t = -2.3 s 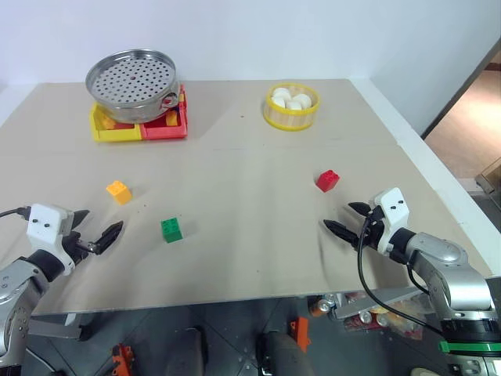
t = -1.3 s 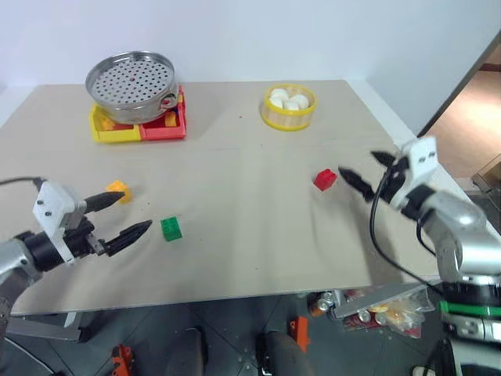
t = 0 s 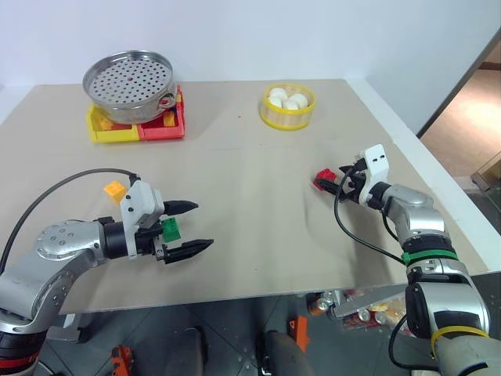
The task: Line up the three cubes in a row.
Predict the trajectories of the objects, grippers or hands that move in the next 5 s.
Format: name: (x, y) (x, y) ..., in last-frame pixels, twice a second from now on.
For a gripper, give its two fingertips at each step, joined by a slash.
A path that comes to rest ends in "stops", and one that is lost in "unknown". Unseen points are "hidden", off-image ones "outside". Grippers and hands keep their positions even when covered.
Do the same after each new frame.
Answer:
red cube: (325, 179) (323, 179) (272, 198) (267, 208) (266, 209) stops
green cube: (170, 230) (170, 230) (170, 230) (170, 230) (168, 230) (167, 230) (164, 230) (164, 229) (190, 219) (219, 210) (226, 211)
left gripper: (199, 206)/(214, 240) (200, 208)/(216, 243) (196, 211)/(212, 245) (189, 215)/(207, 248) (176, 213)/(194, 244) (164, 211)/(180, 241) (158, 214)/(171, 244) (163, 222)/(173, 239) (189, 213)/(199, 228) (218, 203)/(227, 220) (225, 204)/(233, 222)
right gripper: (338, 168)/(315, 179) (329, 177)/(312, 184) (273, 191)/(269, 208) (268, 201)/(265, 219) (263, 192)/(263, 216) (259, 184)/(261, 213) (252, 174)/(256, 208) (252, 174)/(255, 209) (254, 174)/(256, 208) stops

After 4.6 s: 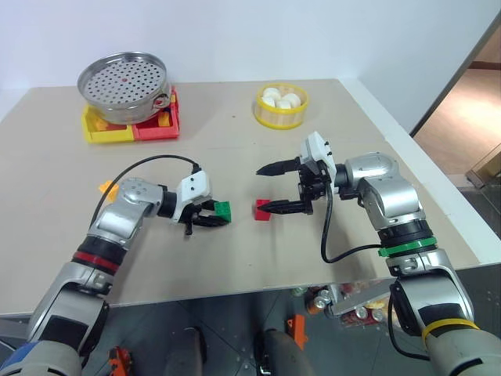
yellow cube: (110, 192) (110, 192) (110, 192) hidden (112, 190) (111, 192) (114, 193) (144, 206) (194, 227) (187, 222) (184, 220)
left gripper: (222, 204)/(229, 222) (225, 203)/(232, 223) (227, 201)/(230, 230) (186, 170)/(200, 201) (114, 170)/(143, 188) (99, 178)/(126, 191) (110, 188)/(130, 198) (142, 203)/(157, 214) (193, 220)/(203, 239) (186, 215)/(196, 233) (183, 213)/(193, 231)
right gripper: (256, 173)/(257, 208) (258, 174)/(258, 208) (259, 177)/(260, 211) (258, 167)/(256, 200) (253, 158)/(249, 190) (259, 157)/(253, 190) (264, 158)/(259, 191) (266, 158)/(261, 192) (263, 163)/(258, 197) stops

